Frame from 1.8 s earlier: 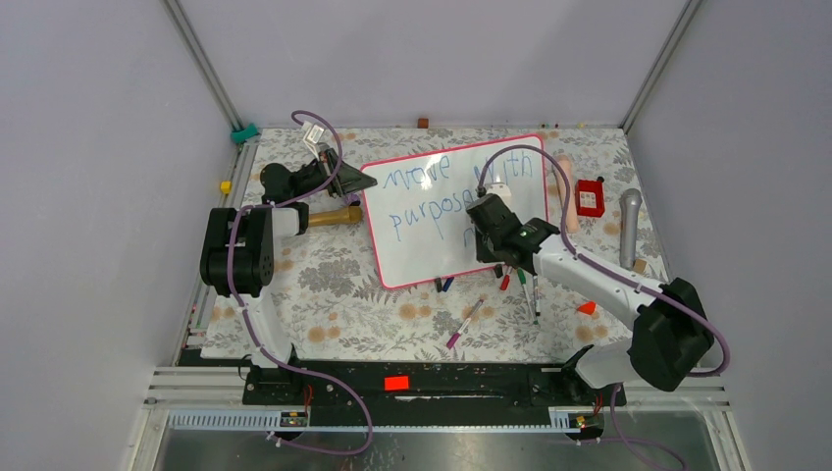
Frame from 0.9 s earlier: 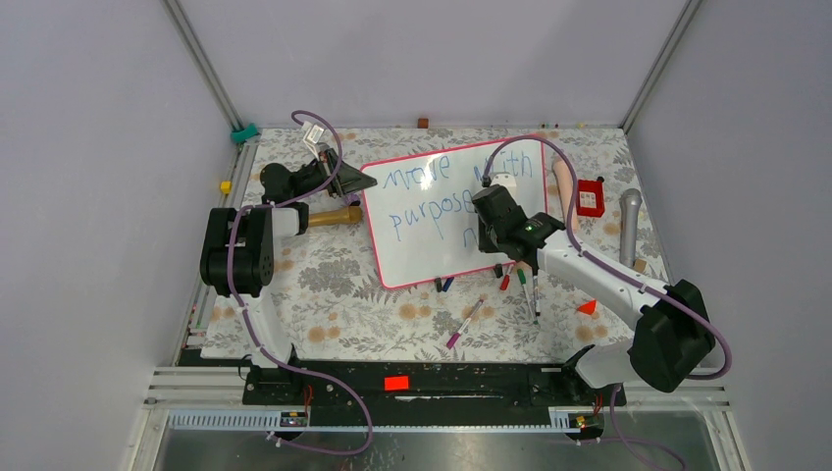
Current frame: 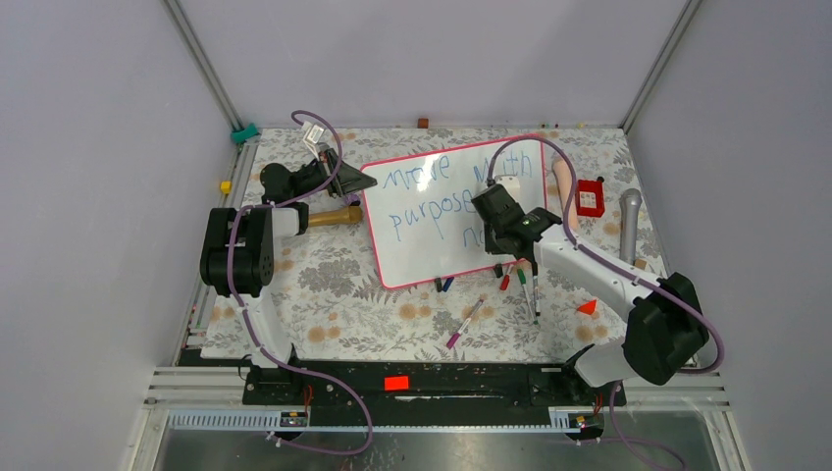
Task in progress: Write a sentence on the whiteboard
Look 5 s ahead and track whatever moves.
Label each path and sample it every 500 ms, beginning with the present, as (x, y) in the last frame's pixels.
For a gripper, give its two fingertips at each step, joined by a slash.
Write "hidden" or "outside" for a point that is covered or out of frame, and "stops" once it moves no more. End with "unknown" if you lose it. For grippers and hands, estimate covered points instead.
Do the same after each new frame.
robot's right gripper: (497, 243)/(499, 243) (486, 236)/(488, 236) (496, 227)/(498, 226) (503, 227)/(506, 227) (501, 229)/(503, 229) (504, 244)/(506, 244) (507, 226)/(509, 226) (512, 241)/(514, 241) (518, 219)/(520, 220) (522, 225)/(525, 225) (524, 229)/(526, 229)

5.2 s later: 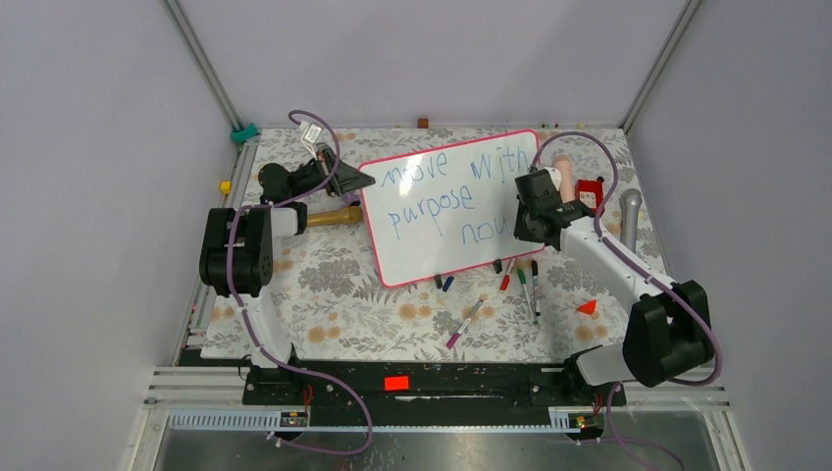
blue marker with white barrel: hidden hidden hidden hidden hidden (559, 238) (553, 254) hidden hidden hidden hidden
robot's left gripper: (375, 178)/(375, 178) (371, 177)/(371, 177) (346, 173)/(348, 177) (325, 203)/(341, 203) (326, 285)/(343, 271) (341, 284)/(362, 271) (386, 287)/(415, 294) (434, 284)/(448, 293) (452, 284)/(467, 296) (450, 279)/(468, 292) (448, 279)/(458, 285)
robot's right gripper: (523, 232)/(526, 233) (545, 232)/(547, 232) (542, 219)/(545, 220) (537, 206)/(540, 207) (539, 194)/(541, 195) (555, 232)/(557, 233) (548, 254)/(550, 255) (549, 246)/(551, 247) (551, 250)/(553, 251) (555, 256)/(557, 257) (558, 251)/(560, 252)

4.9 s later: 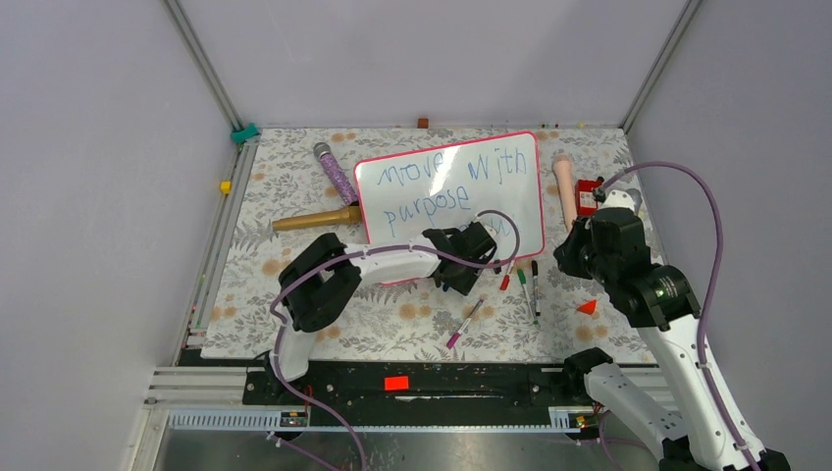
blue marker with white barrel: hidden hidden hidden (501, 223) (436, 223) (430, 199) (419, 194) (422, 182) stops
blue marker cap: (447, 282) (449, 285) (469, 240) (445, 187) (405, 157) (397, 157) stops
robot's left gripper: (448, 278)/(462, 286) (453, 281)/(454, 282) (474, 231)/(476, 232) (444, 169)/(446, 168) (402, 148)/(402, 145) (393, 151)/(394, 148) stops
robot's right gripper: (558, 251)/(560, 252) (560, 251)/(562, 251) (559, 249)/(561, 249) (529, 220)/(531, 220) (432, 221)/(434, 220) (430, 198)/(432, 197) (416, 193)/(418, 192) (421, 180)/(423, 179) stops

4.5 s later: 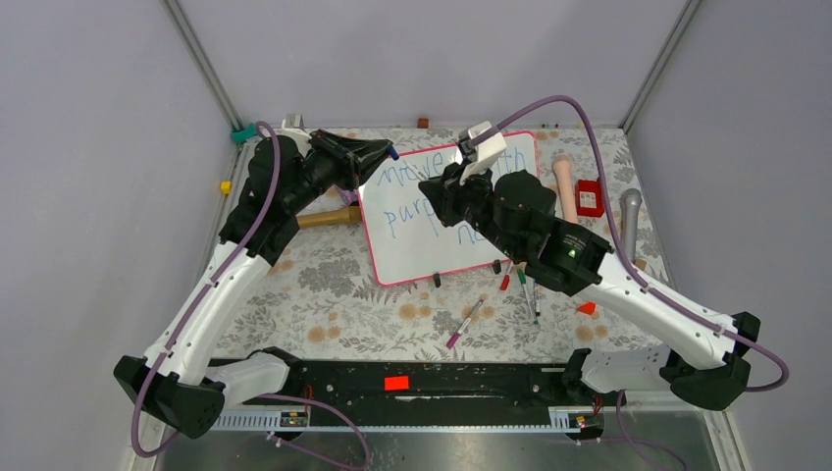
blue marker with white barrel: (424, 182) (421, 181) (419, 179) (416, 177) (416, 173) (420, 167) (424, 161) (437, 188) (456, 242) (476, 291) (503, 308)
blue marker cap: (393, 154) (394, 154) (395, 154) (395, 153) (398, 151) (405, 147) (412, 142) (424, 175) (442, 239) (461, 295) (489, 289)
robot's left gripper: (389, 146)/(389, 144) (390, 146)/(390, 143) (391, 146)/(391, 144) (391, 146)/(391, 144) (393, 147)/(393, 144) (393, 132)/(393, 130) (401, 129)/(401, 127) (394, 202)/(406, 169) (350, 224)/(376, 202) (324, 248)/(354, 231) (311, 245)/(345, 238)
robot's right gripper: (422, 181)/(425, 180) (419, 183)/(421, 182) (418, 179)/(420, 178) (417, 177)/(420, 176) (411, 171)/(413, 170) (402, 148)/(404, 147) (408, 143)/(411, 143) (485, 218)/(487, 217) (491, 289)/(493, 289) (455, 284)/(477, 286) (500, 258)/(532, 264)

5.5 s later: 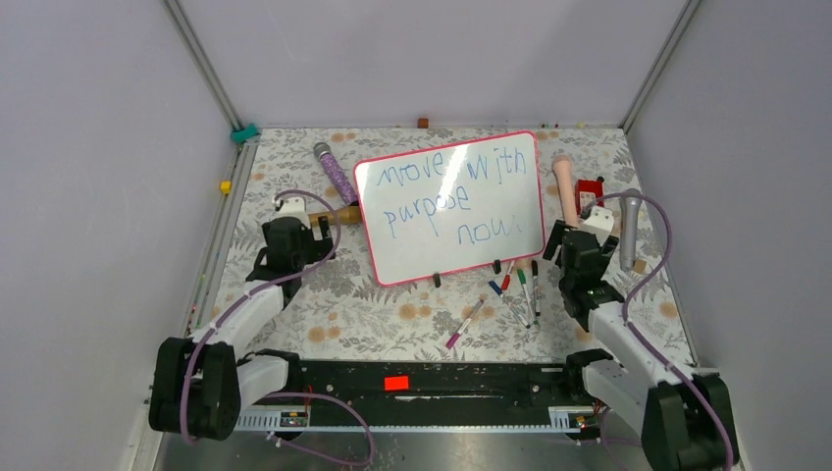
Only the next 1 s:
robot's left gripper: (291, 244)/(327, 240) (289, 227)/(323, 224) (285, 222)/(320, 219)
robot's right gripper: (558, 240)/(592, 250) (553, 232)/(586, 240) (551, 222)/(586, 230)

